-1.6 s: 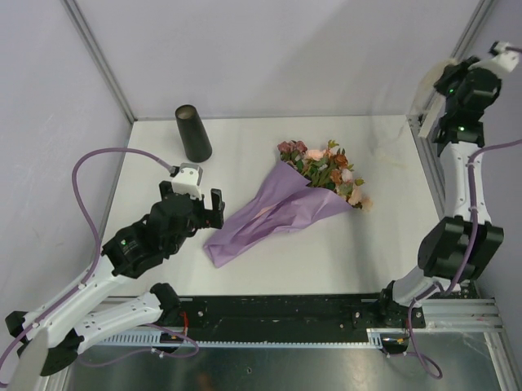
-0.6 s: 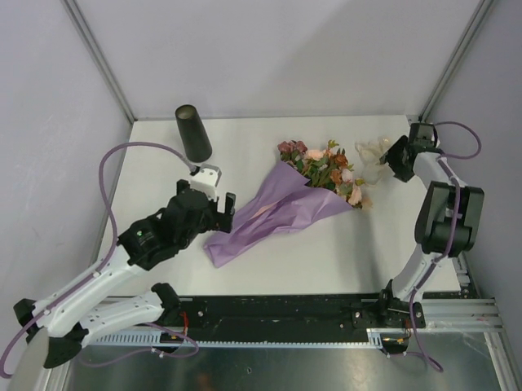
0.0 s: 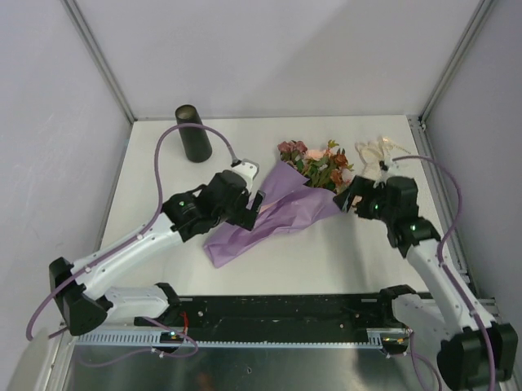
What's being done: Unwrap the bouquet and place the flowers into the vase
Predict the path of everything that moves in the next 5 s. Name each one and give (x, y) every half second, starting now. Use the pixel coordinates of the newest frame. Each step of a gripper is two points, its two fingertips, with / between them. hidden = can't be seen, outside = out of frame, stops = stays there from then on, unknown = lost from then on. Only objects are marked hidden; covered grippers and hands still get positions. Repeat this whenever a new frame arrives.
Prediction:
purple and pink wrapping paper: (273, 212) (271, 211) (270, 210) (261, 210) (252, 214) (245, 213) (241, 209) stops
large peach rose stem: (294, 185) (294, 185) (294, 185) (290, 186) (285, 187) (281, 186) (278, 182) (274, 179) stops
mauve rose stem: (275, 182) (275, 182) (275, 182) (272, 184) (268, 186) (265, 185) (262, 183) (258, 180) stops
rust orange rose stem: (305, 191) (305, 191) (305, 191) (302, 191) (298, 192) (294, 190) (289, 186) (286, 182) stops
pale pink rose stem: (306, 193) (306, 193) (306, 193) (303, 194) (300, 194) (295, 192) (291, 188) (287, 184) stops
small peach rose spray: (314, 207) (314, 207) (314, 207) (312, 207) (307, 206) (300, 201) (294, 196) (293, 193) (293, 192) (295, 194) (296, 195)
robot's left gripper: (229, 203)/(254, 215) (240, 209)/(257, 219) (241, 203)/(241, 203) (210, 196)/(210, 196) (178, 204)/(198, 204) (193, 193)/(217, 191) (205, 194)/(229, 193) (206, 203)/(230, 204) (218, 206)/(235, 205) (237, 208)/(253, 210) (224, 204)/(243, 209)
robot's right gripper: (335, 198)/(357, 202) (331, 221)/(351, 218) (331, 222)/(351, 220) (324, 225)/(341, 230) (318, 220)/(333, 228) (304, 202)/(316, 210) (292, 184)/(302, 193) (304, 175)/(317, 181) (312, 185)/(327, 186) (316, 187)/(332, 188) (319, 190)/(336, 191)

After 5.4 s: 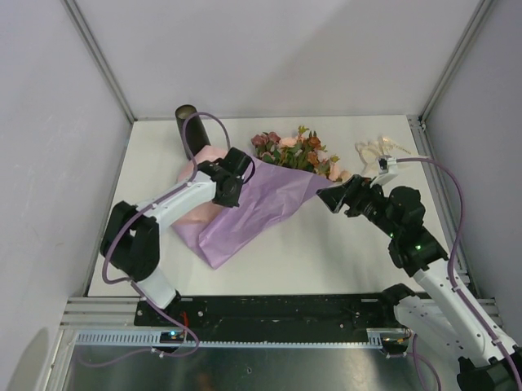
purple and pink wrapping paper: (242, 206) (247, 207) (245, 209) (249, 212) (256, 221) (258, 230) (259, 231) (259, 231) (256, 231) stops
robot's left gripper: (227, 205)/(227, 205) (252, 210)/(252, 210) (265, 238)/(275, 243) (237, 211)/(257, 219) (210, 197)/(239, 204) (179, 194)/(209, 199) (193, 197)/(223, 201) (208, 221)/(209, 221) (189, 247)/(189, 247) (182, 257)/(182, 257) (170, 239)/(176, 225)
robot's right gripper: (319, 190)/(335, 190) (323, 189)/(340, 189) (328, 186)/(347, 187) (319, 180)/(337, 181) (308, 195)/(313, 195) (313, 259)/(318, 260) (314, 260)/(320, 261) (310, 249)/(316, 250) (312, 248)/(318, 248) stops

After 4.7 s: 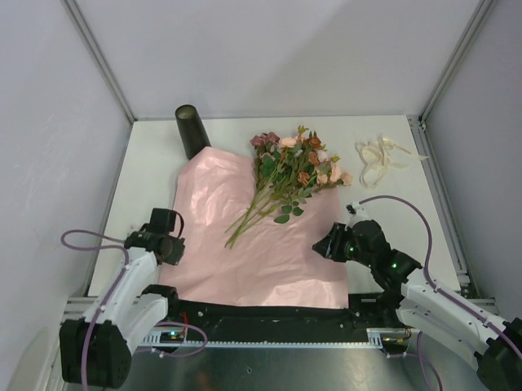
large peach rose stem: (272, 178) (272, 178) (272, 178) (272, 178) (272, 178) (272, 178) (272, 177) (271, 176) (263, 172) (249, 180) (250, 179)
mauve rose stem: (257, 179) (257, 179) (257, 179) (257, 179) (257, 179) (257, 179) (257, 179) (257, 179) (253, 180) (246, 182) (247, 181)
robot's left gripper: (180, 254)/(180, 254) (167, 210)/(181, 194) (223, 173)/(241, 172) (263, 193)/(274, 199) (257, 189)/(266, 194) (255, 195)/(261, 199) (255, 195)/(258, 197) (256, 195)/(256, 195) (249, 192)/(249, 192) (234, 196)/(241, 198) (236, 193)/(243, 195)
robot's right gripper: (313, 246)/(320, 247) (314, 244)/(321, 244) (318, 236)/(333, 234) (325, 233)/(344, 232) (327, 235)/(345, 234) stops

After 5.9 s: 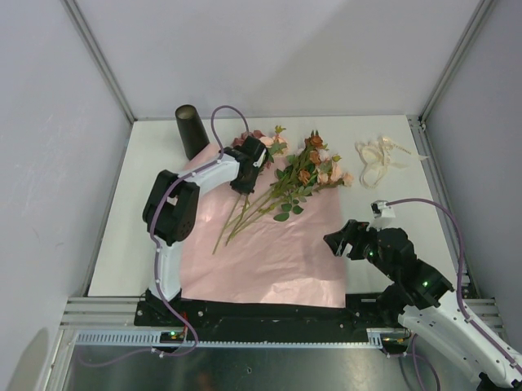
large peach rose stem: (252, 178) (248, 171) (232, 131) (202, 69) (190, 52) (179, 36) (186, 56) (190, 65) stops
robot's left gripper: (242, 193)/(244, 193) (239, 185)/(239, 185) (228, 163)/(228, 163) (193, 91)/(193, 91) (162, 30)/(162, 30) (183, 62)/(185, 62) (184, 103)/(203, 102) (185, 118)/(209, 116) (216, 158)/(236, 156) (230, 165)/(251, 167) (235, 180)/(250, 182)
robot's right gripper: (325, 237)/(345, 236) (326, 236)/(345, 236) (325, 236)/(345, 236) (328, 232)/(351, 232) (328, 230)/(352, 230) (329, 229)/(352, 229) (331, 231)/(354, 231) (332, 234)/(355, 234) (334, 235)/(357, 235) (340, 236)/(362, 236) (342, 237)/(364, 238)

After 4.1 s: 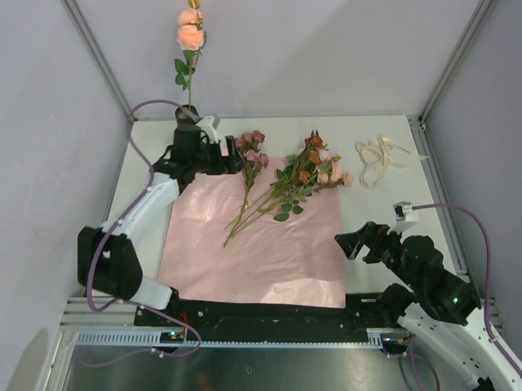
mauve rose stem: (247, 179) (247, 179) (247, 179) (247, 179) (246, 177) (237, 121) (185, 72) (162, 43) (165, 48) (166, 81) (168, 81)
robot's left gripper: (223, 165)/(245, 165) (231, 168)/(250, 170) (237, 183)/(252, 185) (242, 186)/(252, 187) (247, 184)/(247, 184) (238, 138)/(238, 138) (199, 84)/(199, 84) (167, 47)/(167, 47) (173, 54)/(173, 54) (169, 90)/(183, 88) (161, 99)/(186, 95)

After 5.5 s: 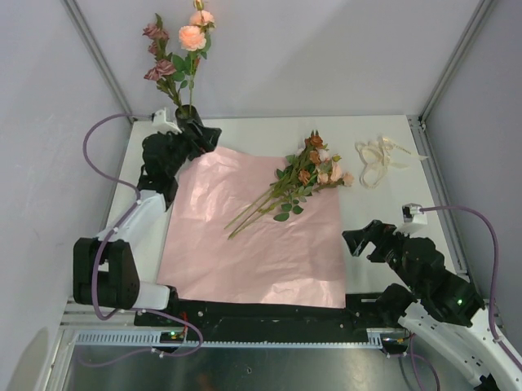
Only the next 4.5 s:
rust orange rose stem: (287, 181) (287, 181) (287, 181) (287, 181) (286, 180) (265, 158) (214, 106) (168, 56) (164, 47) (174, 56)
robot's left gripper: (200, 135)/(220, 130) (254, 172)/(266, 175) (261, 187)/(269, 190) (268, 193)/(273, 196) (269, 200)/(270, 200) (268, 184)/(268, 184) (249, 143)/(249, 143) (175, 80)/(175, 80) (166, 53)/(166, 53) (182, 68)/(182, 68)

